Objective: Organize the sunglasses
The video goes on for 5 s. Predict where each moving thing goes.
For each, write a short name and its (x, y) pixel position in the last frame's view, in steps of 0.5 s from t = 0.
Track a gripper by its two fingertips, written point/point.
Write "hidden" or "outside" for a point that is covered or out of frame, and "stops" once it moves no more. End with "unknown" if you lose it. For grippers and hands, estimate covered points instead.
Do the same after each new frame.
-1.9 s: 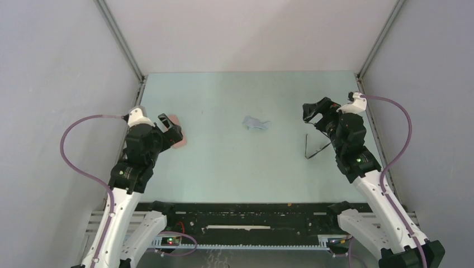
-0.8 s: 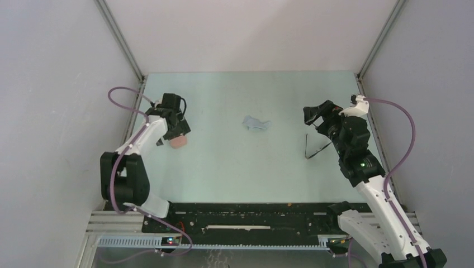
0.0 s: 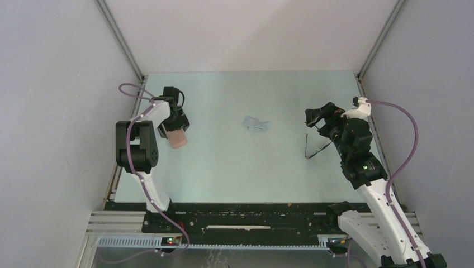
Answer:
pink glasses case: (176, 131) (178, 132) (189, 135) (192, 135) (192, 135) (192, 135) (191, 135) (194, 133) (219, 114) (239, 104) (239, 100)
robot's left gripper: (167, 137)/(183, 131) (172, 136)/(184, 130) (218, 150)/(231, 149) (203, 140)/(223, 137) (184, 138)/(204, 135) (183, 140)/(200, 136) (183, 136)/(199, 132) (186, 136)/(199, 133) (211, 105)/(220, 99) (235, 108)/(241, 101) (237, 104)/(241, 97)
robot's right gripper: (308, 110)/(325, 118) (308, 112)/(326, 119) (304, 114)/(321, 121) (301, 116)/(318, 123) (299, 117)/(316, 124) (299, 117)/(315, 124) (298, 117)/(315, 125) (299, 118)/(316, 125) (265, 120)/(274, 125) (244, 119)/(247, 122) (243, 114)/(243, 119)

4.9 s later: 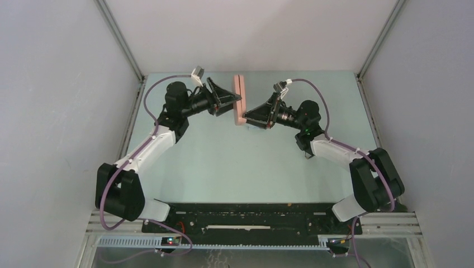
pink glasses case: (239, 100) (240, 99) (240, 100) (238, 100) (236, 101) (234, 103) (233, 104) (232, 109) (231, 116) (231, 125) (223, 137)
robot's left gripper: (237, 104)/(241, 97) (238, 103)/(241, 96) (238, 105)/(241, 98) (238, 105)/(240, 98) (232, 108)/(235, 103) (231, 112)/(233, 108) (230, 113)/(233, 111) (230, 115)/(233, 114) (231, 117)/(234, 117) (228, 130)/(234, 127) (219, 144)/(229, 140)
robot's right gripper: (243, 115)/(243, 119) (244, 110)/(241, 117) (242, 107)/(238, 114) (242, 108)/(238, 113) (245, 103)/(238, 113) (245, 101)/(239, 112) (245, 101)/(239, 112) (245, 102)/(239, 113) (245, 106)/(240, 115) (260, 113)/(258, 123) (263, 132)/(269, 140)

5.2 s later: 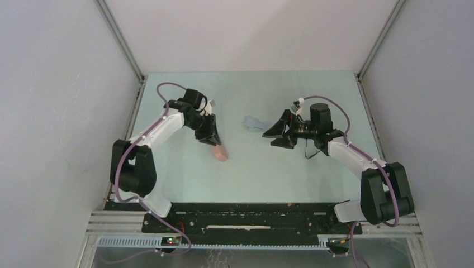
pink glasses case: (216, 144) (209, 146) (208, 146) (208, 146) (211, 145) (225, 141) (232, 145) (236, 152) (239, 158) stops
robot's left gripper: (217, 145)/(221, 144) (215, 139)/(217, 139) (195, 148)/(215, 146) (198, 153)/(216, 152) (204, 153)/(219, 151) (220, 146)/(233, 143) (224, 152)/(238, 151) (221, 145)/(239, 141) (186, 144)/(202, 133) (185, 152)/(202, 140) (185, 152)/(202, 140)
robot's right gripper: (263, 135)/(270, 143) (264, 138)/(272, 145) (259, 140)/(268, 147) (257, 142)/(266, 149) (257, 142)/(266, 149) (257, 142)/(266, 149) (257, 142)/(266, 150) (259, 143)/(273, 150) (233, 152)/(252, 155) (233, 157)/(252, 161) (230, 158)/(249, 161)

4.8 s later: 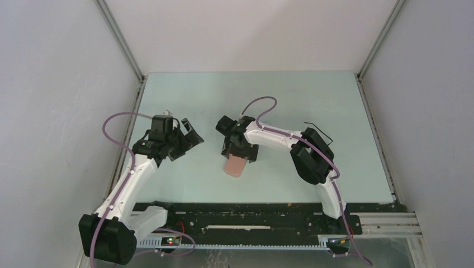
pink glasses case: (239, 158) (238, 158) (247, 163) (252, 164) (252, 164) (252, 164) (252, 164) (252, 156) (253, 138) (247, 132) (244, 132)
robot's left gripper: (185, 152)/(202, 140) (186, 151)/(203, 140) (188, 151)/(204, 140) (189, 150)/(205, 139) (188, 151)/(204, 139) (188, 151)/(204, 140) (188, 150)/(203, 139) (188, 150)/(203, 138) (213, 142)/(223, 132) (227, 132)/(232, 123) (236, 128)/(237, 119)
robot's right gripper: (230, 157)/(250, 161) (230, 159)/(247, 162) (241, 168)/(257, 163) (244, 166)/(262, 159) (242, 167)/(260, 159) (245, 169)/(262, 161) (246, 171)/(262, 164) (246, 168)/(259, 164) (249, 140)/(254, 146) (246, 132)/(247, 139) (245, 132)/(243, 140)

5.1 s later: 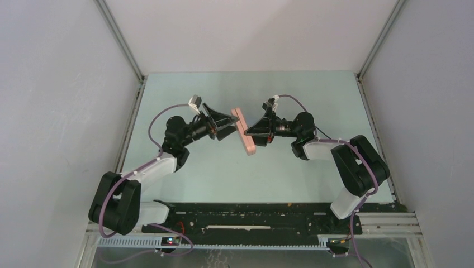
robot's left gripper: (237, 127)/(238, 119) (239, 129)/(240, 120) (240, 129)/(241, 120) (244, 133)/(244, 124) (244, 133)/(245, 124) (244, 132)/(245, 124) (244, 132)/(244, 125) (242, 133)/(243, 125) (238, 133)/(239, 127) (237, 134)/(238, 129) (237, 136)/(238, 132)
robot's right gripper: (244, 133)/(242, 140) (243, 135)/(240, 142) (243, 134)/(241, 141) (243, 133)/(241, 141) (245, 132)/(243, 140) (246, 132)/(243, 140) (246, 132)/(243, 140) (247, 130)/(244, 139) (249, 122)/(244, 135) stops

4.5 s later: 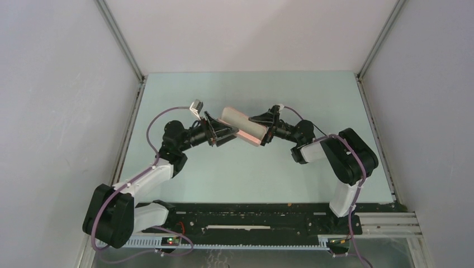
pink glasses case: (243, 127) (243, 128) (243, 129) (244, 131) (246, 135) (248, 142) (241, 146) (240, 146) (238, 151) stops
robot's left gripper: (237, 134)/(238, 129) (237, 136)/(238, 132) (238, 136)/(238, 132) (238, 138)/(239, 136) (236, 140)/(240, 136) (225, 137)/(233, 134) (211, 137)/(222, 130) (212, 141)/(222, 133) stops
robot's right gripper: (249, 120)/(244, 133) (250, 119)/(245, 132) (249, 126)/(248, 128) (250, 128)/(249, 132) (253, 132)/(253, 134) (252, 142)/(253, 143) (248, 147)/(250, 148) (246, 148)/(248, 149) (245, 154)/(252, 159) (248, 154)/(258, 158) (253, 154)/(265, 155)

